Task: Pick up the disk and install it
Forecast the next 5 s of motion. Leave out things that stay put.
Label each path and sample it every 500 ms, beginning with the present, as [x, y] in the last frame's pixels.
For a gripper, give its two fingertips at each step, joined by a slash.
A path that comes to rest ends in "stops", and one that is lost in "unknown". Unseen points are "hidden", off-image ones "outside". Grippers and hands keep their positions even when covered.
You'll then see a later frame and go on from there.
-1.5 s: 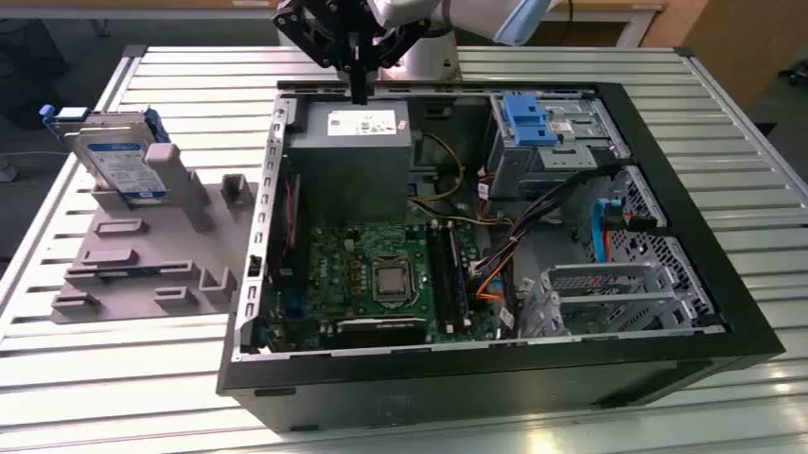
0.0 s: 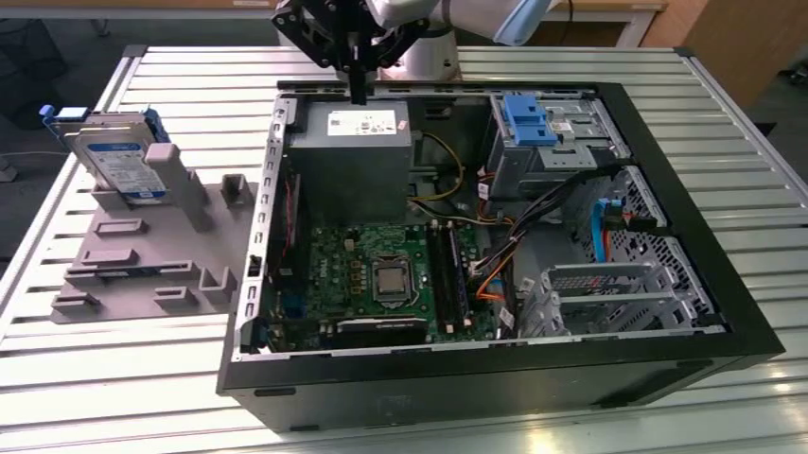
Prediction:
gripper: [361, 101]/[361, 101] [343, 101]/[343, 101] [329, 97]/[328, 97] [309, 95]/[308, 95] [289, 93]/[288, 93] [272, 88]/[272, 88] [262, 86]/[261, 86] [262, 86]/[261, 86] [252, 86]/[251, 86] [221, 83]/[221, 83] [206, 83]/[205, 83]

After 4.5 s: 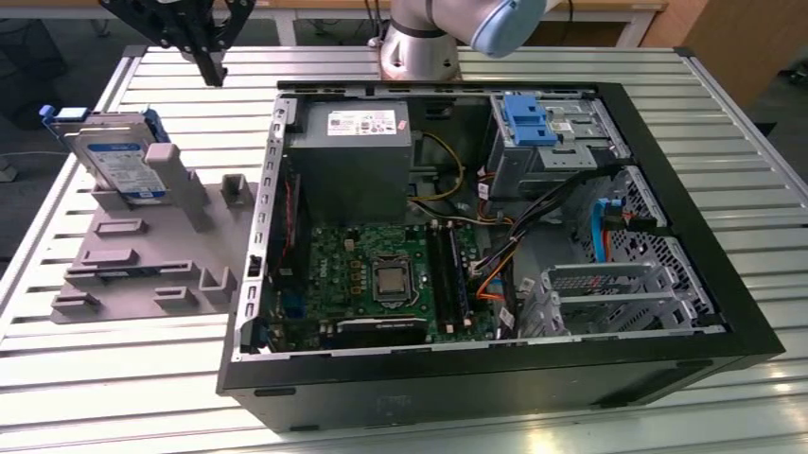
gripper: [221, 83]/[221, 83] [206, 83]/[205, 83] [191, 83]/[191, 83] [179, 84]/[178, 84] [166, 84]/[166, 84] [147, 85]/[147, 85] [138, 86]/[137, 86] [123, 87]/[123, 87] [102, 87]/[102, 87] [81, 89]/[80, 89] [73, 89]/[73, 89]

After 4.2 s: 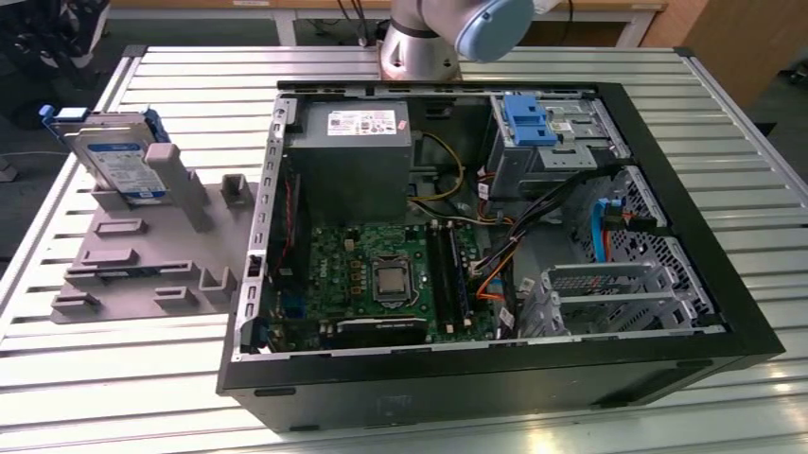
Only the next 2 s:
gripper: [93, 88]/[93, 88] [75, 89]/[74, 89] [66, 90]/[66, 90] [59, 91]/[59, 91] [59, 91]/[58, 90]

